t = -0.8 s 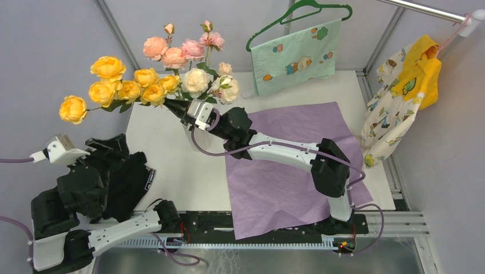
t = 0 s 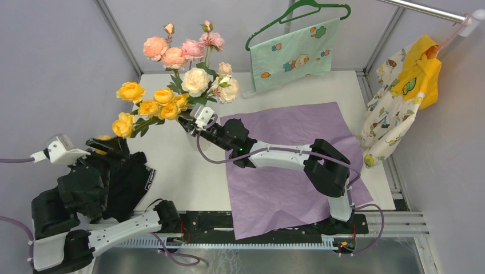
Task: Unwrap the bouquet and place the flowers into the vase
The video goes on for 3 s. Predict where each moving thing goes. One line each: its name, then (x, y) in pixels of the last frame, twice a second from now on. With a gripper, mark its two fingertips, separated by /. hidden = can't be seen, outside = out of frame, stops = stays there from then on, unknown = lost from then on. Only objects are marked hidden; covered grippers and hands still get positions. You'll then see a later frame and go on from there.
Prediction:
robot's right gripper: (171, 113)/(173, 109) (174, 128)/(185, 111) (185, 137)/(198, 118) (210, 165)/(222, 145) (255, 145)/(278, 136) (278, 142)/(302, 137) (286, 145)/(310, 142)

